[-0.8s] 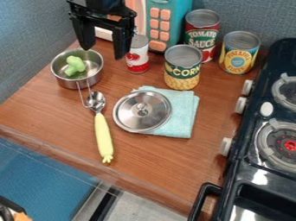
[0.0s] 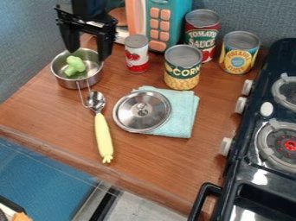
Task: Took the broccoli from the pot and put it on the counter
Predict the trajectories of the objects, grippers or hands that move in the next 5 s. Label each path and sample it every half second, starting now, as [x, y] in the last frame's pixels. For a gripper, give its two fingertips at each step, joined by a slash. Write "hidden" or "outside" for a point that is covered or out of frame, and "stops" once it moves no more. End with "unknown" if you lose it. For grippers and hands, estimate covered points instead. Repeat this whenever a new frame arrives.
black robot gripper: [72, 52]/[103, 61] [59, 54]/[88, 62] [56, 57]/[85, 65] [59, 57]/[87, 65] [63, 59]/[91, 67] [65, 61]/[92, 69] [65, 62]/[92, 70] [64, 62]/[90, 71] [62, 63]/[89, 72] [66, 63]/[86, 70] [68, 61]/[88, 67]

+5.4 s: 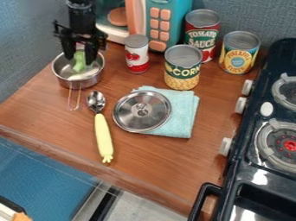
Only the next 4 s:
green toy broccoli: [81, 60] [85, 46] [98, 21] [102, 39] [105, 58] [105, 63] [110, 75] [110, 77] [109, 79]
black robot gripper: [69, 59]/[89, 65] [73, 45]/[93, 50] [84, 20]/[105, 24] [88, 39]/[109, 44] [92, 57]/[112, 64] [93, 62]/[113, 69] [98, 72]/[117, 80] [98, 60]/[122, 68] [99, 48]/[127, 57]

